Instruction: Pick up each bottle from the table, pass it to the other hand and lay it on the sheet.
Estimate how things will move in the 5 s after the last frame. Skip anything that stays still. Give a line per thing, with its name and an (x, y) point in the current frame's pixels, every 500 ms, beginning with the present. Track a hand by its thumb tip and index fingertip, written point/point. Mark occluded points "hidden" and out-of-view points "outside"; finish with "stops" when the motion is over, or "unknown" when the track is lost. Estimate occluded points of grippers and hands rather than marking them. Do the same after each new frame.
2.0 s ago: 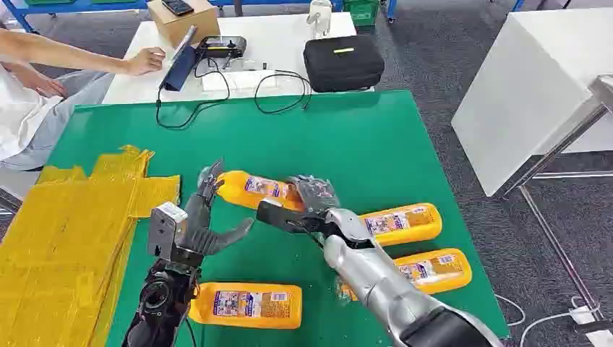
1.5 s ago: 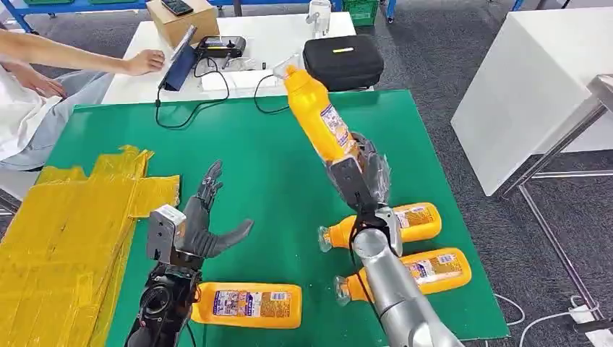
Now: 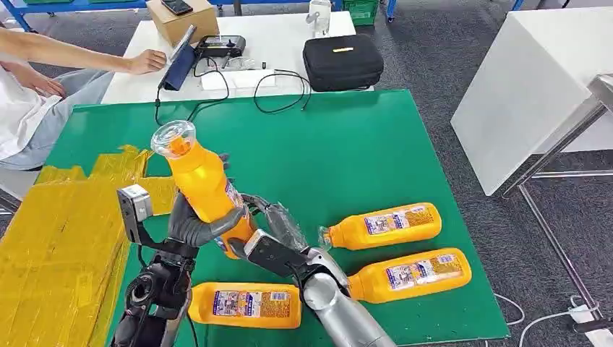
orange bottle: (206, 190) (203, 185) (165, 168) (113, 142) (77, 176) (74, 196) (92, 206) (109, 216) stops
left robot hand: (244, 209)/(228, 156) (239, 204)/(221, 160) (205, 183)/(180, 150) (147, 160)/(97, 132) (97, 187)/(76, 157) (89, 203)/(78, 171) (109, 210)/(95, 179) (130, 217)/(112, 186) (146, 216)/(123, 180) (160, 212)/(132, 171) (174, 208)/(141, 161)
right robot hand: (233, 243)/(241, 197) (228, 250)/(238, 193) (256, 235)/(272, 166) (271, 225)/(300, 146) (274, 225)/(307, 142) (271, 228)/(302, 144) (265, 232)/(291, 148) (258, 236)/(279, 152) (247, 261)/(256, 190) (235, 291)/(229, 235) (222, 321)/(203, 281)

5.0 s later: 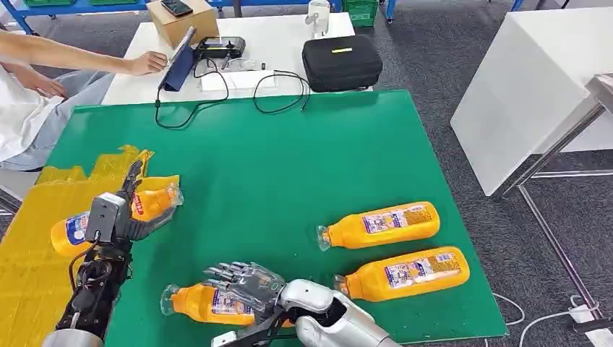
orange bottle: (113, 219) (113, 219) (113, 218) (116, 210) (119, 187) (128, 145) (125, 133) (82, 113) (108, 95) (118, 88) (118, 88)
orange bottle: (236, 304) (236, 292) (237, 277) (248, 260) (278, 239) (293, 228) (298, 229) (300, 231) (301, 231) (306, 229) (308, 218)
orange bottle: (383, 226) (383, 226) (383, 226) (386, 225) (402, 220) (412, 219) (417, 218) (420, 218) (421, 218) (426, 218) (430, 218)
left robot hand: (174, 208)/(141, 161) (182, 208)/(144, 145) (167, 213)/(112, 128) (146, 220)/(78, 126) (146, 220)/(81, 128) (147, 220)/(83, 129) (153, 217)/(88, 130) (158, 217)/(93, 132) (159, 218)/(94, 134) (160, 218)/(97, 134) (168, 217)/(108, 136)
right robot hand: (222, 321)/(203, 281) (226, 309)/(203, 273) (230, 296)/(208, 260) (244, 279)/(223, 245) (270, 256)/(254, 221) (284, 245)/(270, 209) (288, 245)/(277, 208) (283, 247)/(284, 200) (284, 247)/(287, 200) (294, 245)/(292, 204) (301, 236)/(301, 201)
human hand on the right: (159, 54)/(168, 58) (158, 56)/(166, 61) (145, 62)/(153, 65) (97, 91)/(103, 88) (82, 146)/(79, 160) (102, 145)/(100, 162) (99, 140)/(100, 156) (84, 134)/(94, 151) (103, 114)/(114, 129) (124, 91)/(133, 101) (138, 76)/(145, 83)

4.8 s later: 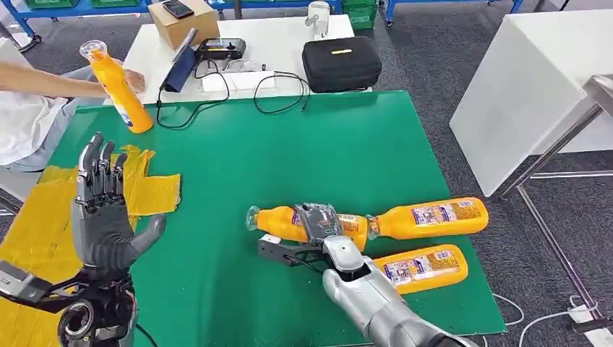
orange bottle: (309, 226) (307, 206) (305, 186) (323, 184) (280, 200) (250, 213) (239, 215) (235, 215) (228, 207) (214, 199) (155, 169)
left robot hand: (161, 217)/(100, 134) (179, 218)/(120, 140) (196, 220)/(141, 146) (266, 235)/(236, 150) (283, 240)/(267, 156) (278, 242)/(266, 162) (269, 240)/(256, 180) (265, 239)/(251, 188) (252, 222)/(242, 181) (235, 206)/(226, 174) (170, 189)/(152, 144)
right robot hand: (303, 243)/(295, 207) (298, 227)/(310, 191) (294, 211)/(326, 175) (310, 210)/(349, 180) (284, 238)/(304, 189) (261, 253)/(274, 195) (251, 254)/(255, 191) (247, 254)/(248, 189) (237, 254)/(255, 178) (234, 252)/(264, 169) (240, 239)/(280, 155)

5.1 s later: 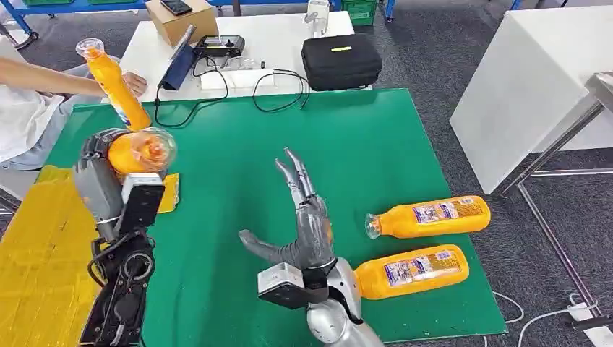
orange bottle: (132, 156) (108, 175) (100, 194) (99, 214) (91, 223) (88, 225) (94, 223) stops
left robot hand: (144, 182)/(123, 131) (137, 191)/(128, 149) (133, 205)/(127, 168) (131, 220)/(124, 189) (132, 217)/(118, 186) (132, 214)/(114, 185) (151, 195)/(118, 156) (164, 188)/(125, 144) (174, 186)/(133, 141) (183, 184)/(140, 137) (173, 176)/(125, 126)
right robot hand: (241, 234)/(286, 150) (283, 220)/(352, 132) (298, 216)/(374, 127) (300, 216)/(374, 127) (296, 213)/(368, 125) (296, 212)/(364, 125) (298, 214)/(365, 130) (327, 202)/(377, 126) (368, 183)/(395, 119) (411, 165)/(415, 113) (462, 176)/(454, 129)

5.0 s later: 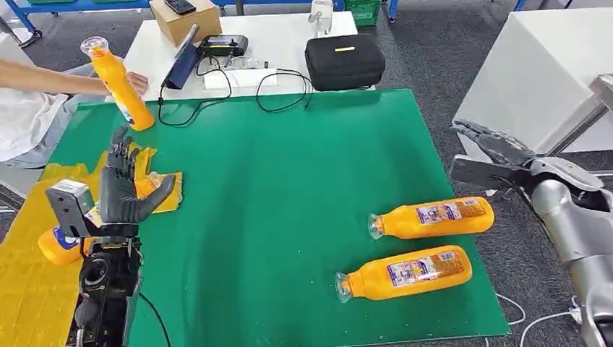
orange bottle: (98, 222) (98, 222) (95, 218) (77, 195) (67, 165) (67, 99) (84, 89) stops
orange bottle: (430, 218) (430, 218) (430, 218) (430, 218) (430, 217) (429, 216) (428, 214) (387, 176) (389, 140) (346, 136) (278, 163)
left robot hand: (172, 176)/(125, 127) (174, 172)/(123, 119) (179, 172)/(127, 118) (180, 172)/(129, 119) (180, 173)/(129, 120) (179, 173)/(129, 120) (181, 174)/(130, 122) (178, 178)/(127, 126) (217, 187)/(177, 123) (250, 192)/(219, 118) (266, 195)/(240, 116)
right robot hand: (460, 173)/(452, 127) (493, 219)/(475, 161) (484, 220)/(472, 170) (467, 226)/(454, 179) (445, 229)/(434, 185) (431, 234)/(420, 193) (433, 231)/(425, 195) (397, 196)/(387, 157) (382, 169)/(408, 133) (335, 172)/(375, 135) (276, 202)/(307, 160)
human hand on the right: (141, 77)/(148, 82) (88, 111)/(97, 102) (88, 173)/(62, 197) (80, 175)/(59, 196) (74, 152)/(59, 180) (75, 108)/(85, 116) (95, 101)/(105, 106) (94, 92)/(108, 100) (123, 77)/(133, 83) (139, 66)/(147, 71) (140, 62)/(147, 68)

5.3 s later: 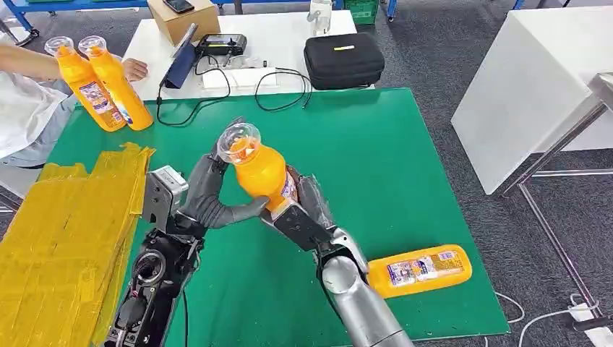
orange bottle: (261, 172) (242, 176) (235, 174) (233, 174) (229, 176) (165, 168) (103, 175) (92, 202) (98, 225) (104, 227) (107, 225)
left robot hand: (266, 199)/(241, 118) (271, 197)/(247, 121) (268, 194)/(251, 136) (267, 193)/(254, 145) (262, 192)/(248, 145) (199, 171)/(162, 137) (138, 175)/(112, 138) (128, 203)/(121, 162) (133, 224)/(128, 189) (136, 224)/(131, 190) (140, 220)/(130, 182)
right robot hand: (263, 213)/(289, 168) (251, 220)/(273, 172) (242, 220)/(266, 171) (240, 221)/(264, 172) (235, 225)/(256, 162) (283, 205)/(331, 125) (319, 191)/(388, 104) (317, 195)/(384, 106) (311, 199)/(371, 109) (303, 200)/(360, 111) (302, 201)/(358, 112)

